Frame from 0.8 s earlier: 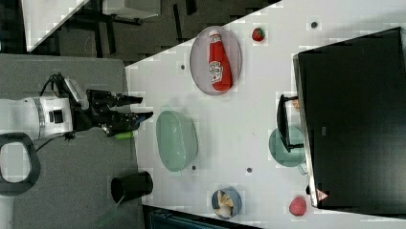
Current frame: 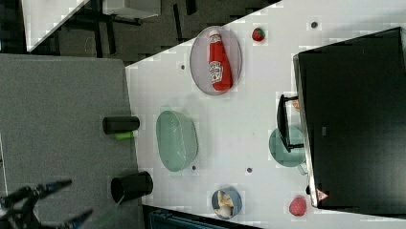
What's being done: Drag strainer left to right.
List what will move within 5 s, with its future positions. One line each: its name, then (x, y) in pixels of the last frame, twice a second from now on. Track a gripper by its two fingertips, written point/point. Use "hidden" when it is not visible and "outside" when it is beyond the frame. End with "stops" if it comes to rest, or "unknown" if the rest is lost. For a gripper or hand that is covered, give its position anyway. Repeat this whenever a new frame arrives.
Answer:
green oval strainer: (177, 140) (177, 140) (177, 140) (177, 140) (177, 140) (178, 140) (179, 140) (188, 139) (200, 136) (212, 134) (221, 133)
black robot gripper: (71, 182)/(93, 211) (104, 169)/(119, 194) (137, 155)/(146, 178) (163, 143)/(168, 164) (177, 135)/(181, 156) (180, 133)/(184, 156) (183, 130)/(187, 155) (194, 127)/(198, 153) (208, 122)/(211, 150) (221, 118)/(223, 147) (230, 116)/(233, 146)

